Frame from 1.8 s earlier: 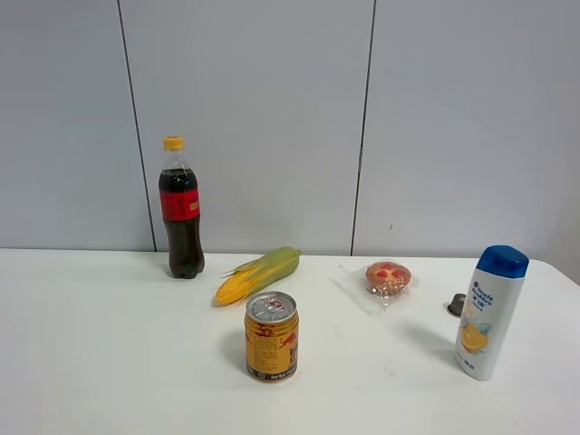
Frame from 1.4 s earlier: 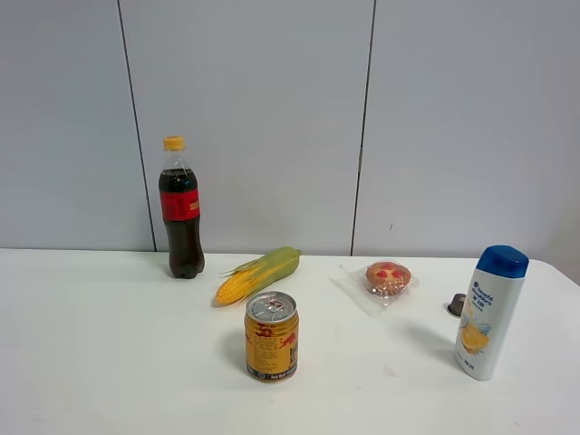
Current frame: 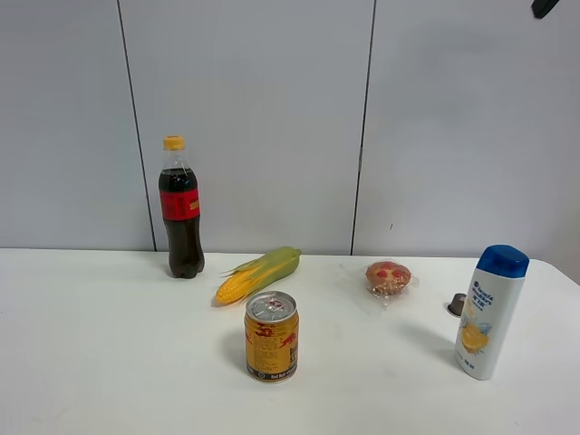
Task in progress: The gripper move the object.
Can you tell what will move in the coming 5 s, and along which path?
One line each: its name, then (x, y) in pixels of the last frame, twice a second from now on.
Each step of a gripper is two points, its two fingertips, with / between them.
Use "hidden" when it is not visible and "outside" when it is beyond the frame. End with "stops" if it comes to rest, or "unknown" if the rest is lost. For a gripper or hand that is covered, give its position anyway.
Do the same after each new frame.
plastic-wrapped pastry with red topping: (384, 283) (384, 283) (385, 283) (386, 283) (387, 283) (390, 241) (392, 199) (395, 157) (216, 99) (120, 201) (118, 311)
black robot gripper: (538, 18)/(578, 23) (444, 123)/(496, 128) (371, 211)/(430, 215) (365, 247)/(422, 248) (359, 282)/(414, 281) (364, 242)/(416, 239) (370, 203)/(418, 196) (375, 163)/(420, 154) (196, 109)/(250, 97) (102, 211)/(155, 191) (103, 320)/(149, 292)

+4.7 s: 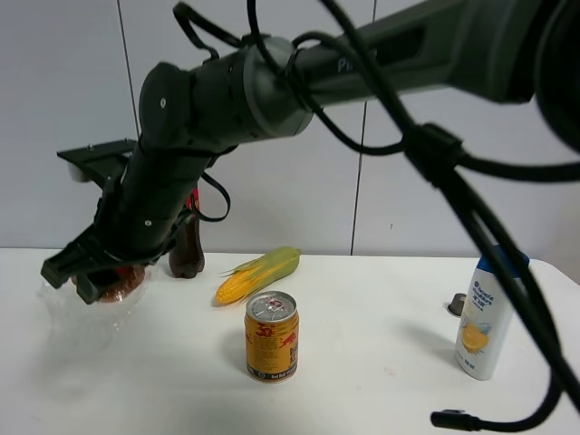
plastic-wrapped pastry with red topping: (105, 294) (128, 324) (145, 347) (157, 366) stops
black robot gripper: (88, 303)/(138, 276) (114, 334)/(158, 304) (130, 357)/(172, 326) (141, 377)/(182, 343) (132, 395)/(196, 337) (117, 338)/(188, 287) (103, 206)/(191, 173) (103, 134)/(202, 112) (146, 138)/(240, 116) (215, 140)/(297, 119) (300, 121)/(372, 103)

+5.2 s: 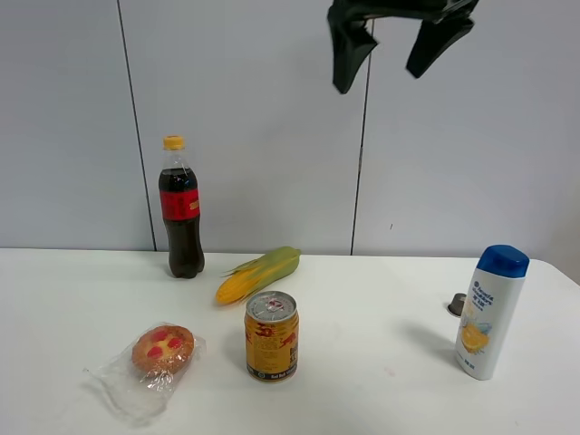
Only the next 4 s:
black robot gripper: (343, 93)/(416, 78) (493, 94)/(536, 84) (575, 137)/(578, 131) outside outside outside outside outside outside

